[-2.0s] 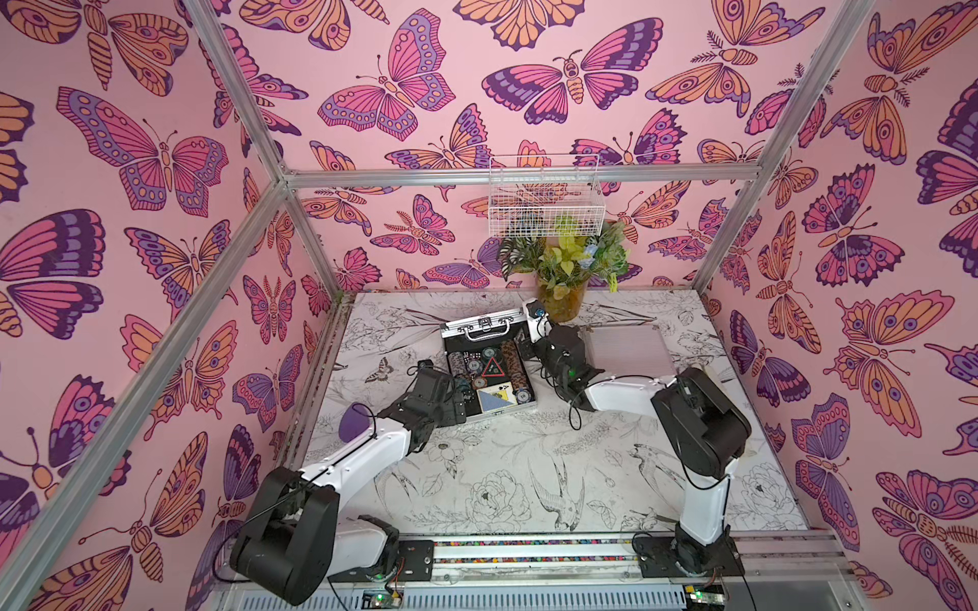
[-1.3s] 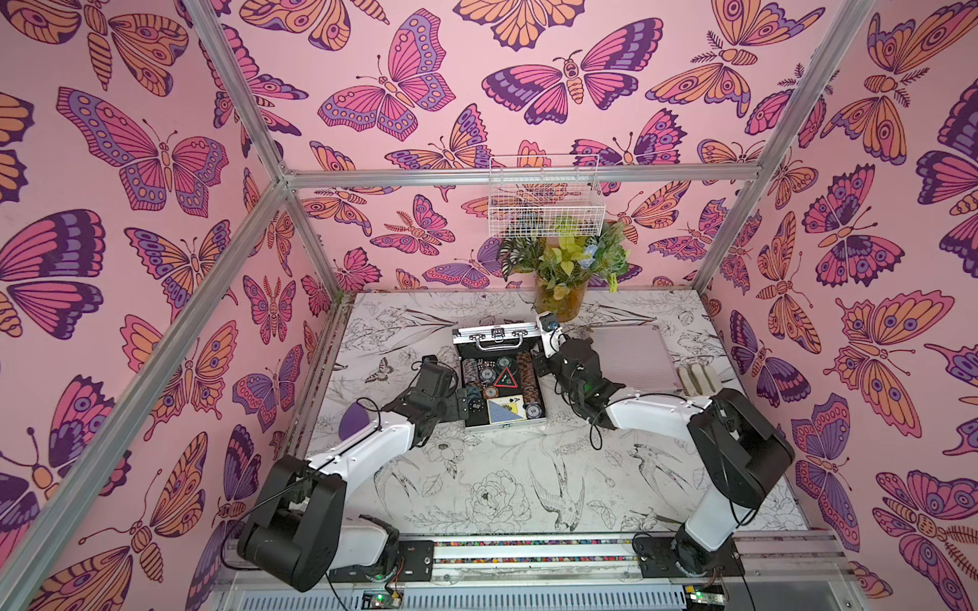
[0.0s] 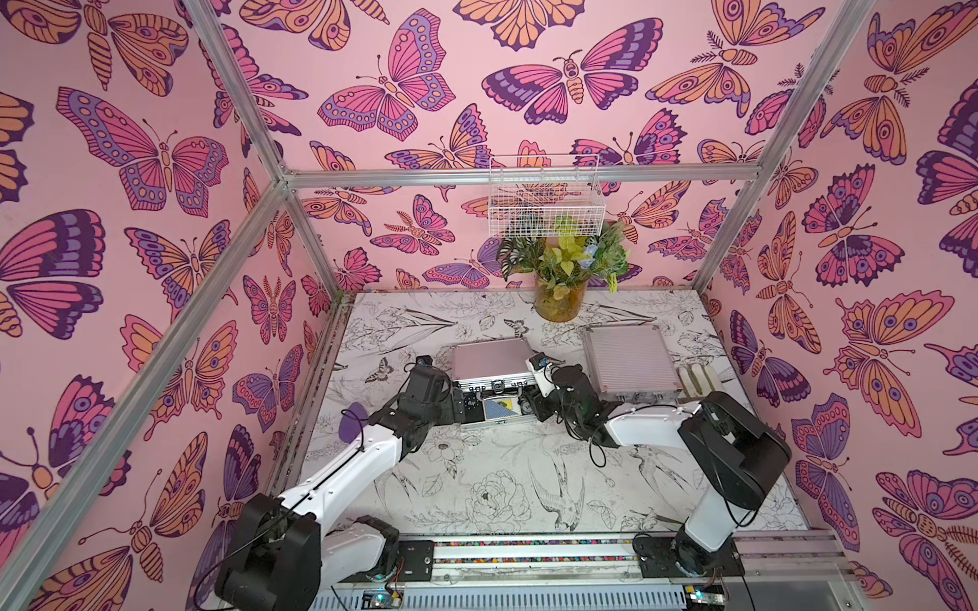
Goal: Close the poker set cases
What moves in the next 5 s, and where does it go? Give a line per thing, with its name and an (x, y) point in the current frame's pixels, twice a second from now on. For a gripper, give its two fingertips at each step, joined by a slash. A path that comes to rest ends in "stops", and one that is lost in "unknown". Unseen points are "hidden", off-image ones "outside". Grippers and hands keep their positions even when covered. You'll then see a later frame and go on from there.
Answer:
robot's left gripper: (420, 403)/(458, 399) (422, 387)/(462, 384) (428, 376)/(467, 373) (419, 395)/(458, 391) (416, 384)/(456, 380) (430, 382)/(468, 382) (437, 378)/(474, 377) (443, 381)/(478, 378) (452, 381)/(487, 377) (451, 387)/(486, 382) (450, 391)/(485, 386)
robot's right gripper: (522, 392)/(535, 383) (520, 395)/(533, 386) (520, 403)/(533, 394) (519, 401)/(532, 392) (518, 402)/(531, 393) (516, 416)/(529, 405) (517, 419)/(529, 408) (523, 423)/(535, 412) (499, 394)/(512, 383) (501, 408)/(510, 395) (484, 420)/(491, 401)

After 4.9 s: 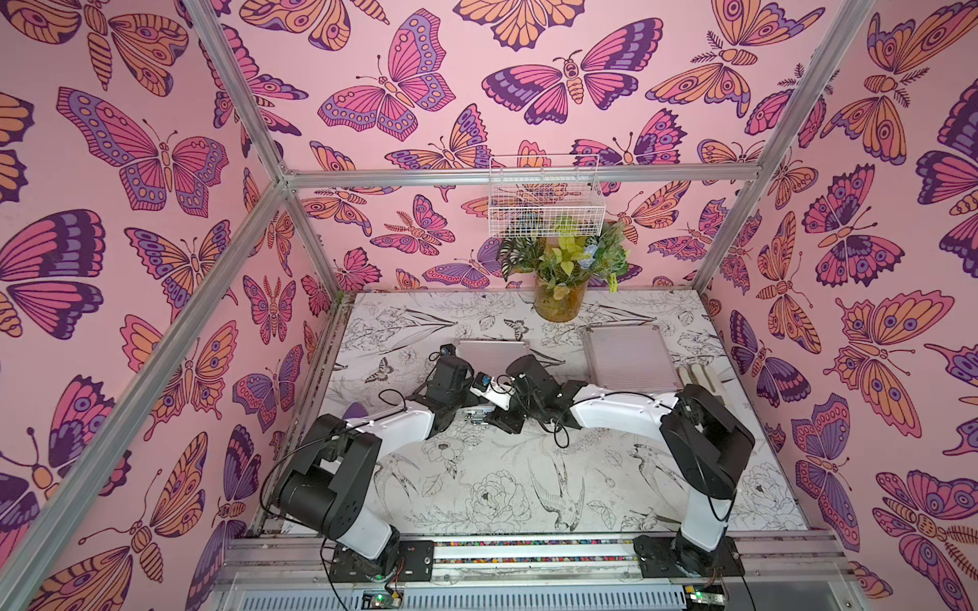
robot's left gripper: (451, 389)/(485, 384) (446, 392)/(481, 386) (435, 397)/(469, 387) (435, 397)/(469, 387) (436, 397)/(469, 387) (435, 398)/(468, 388) (435, 398)/(468, 388) (435, 398)/(468, 387) (435, 398)/(468, 387) (433, 394)/(467, 386) (404, 384)/(441, 377)
robot's right gripper: (485, 421)/(493, 402) (483, 421)/(490, 399) (484, 422)/(490, 399) (481, 425)/(487, 400) (477, 423)/(483, 399) (483, 418)/(489, 394) (484, 414)/(488, 393) (483, 409)/(486, 392) (482, 404)/(483, 396) (509, 390)/(516, 376) (591, 363)/(613, 354)

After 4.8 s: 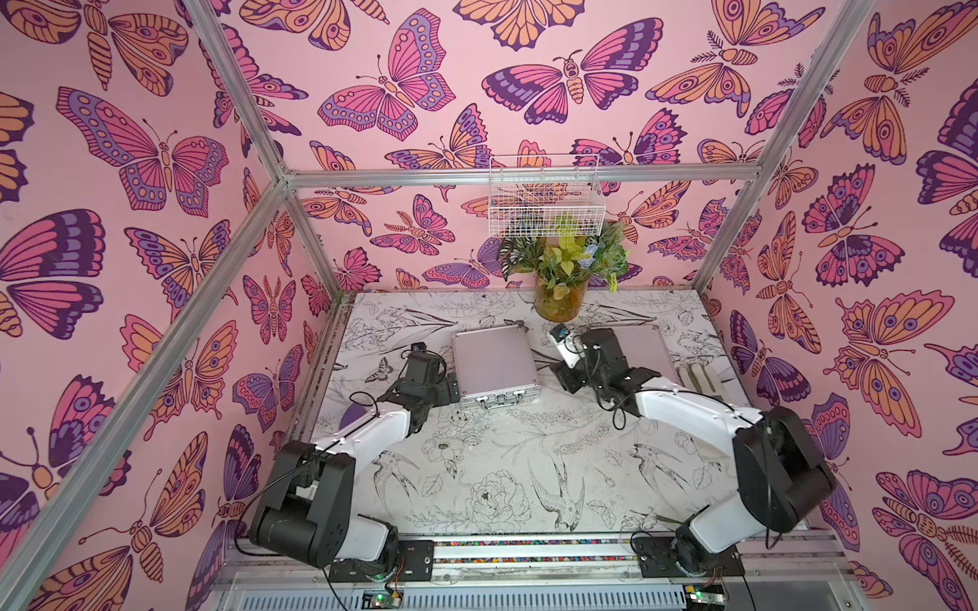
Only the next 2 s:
robot's left gripper: (415, 388)/(452, 382) (380, 378)/(419, 371) (368, 386)/(408, 378) (365, 391)/(405, 382) (369, 383)/(407, 376)
robot's right gripper: (550, 367)/(566, 354) (618, 367)/(642, 363) (633, 371)/(657, 370) (633, 367)/(669, 368) (633, 366)/(669, 368)

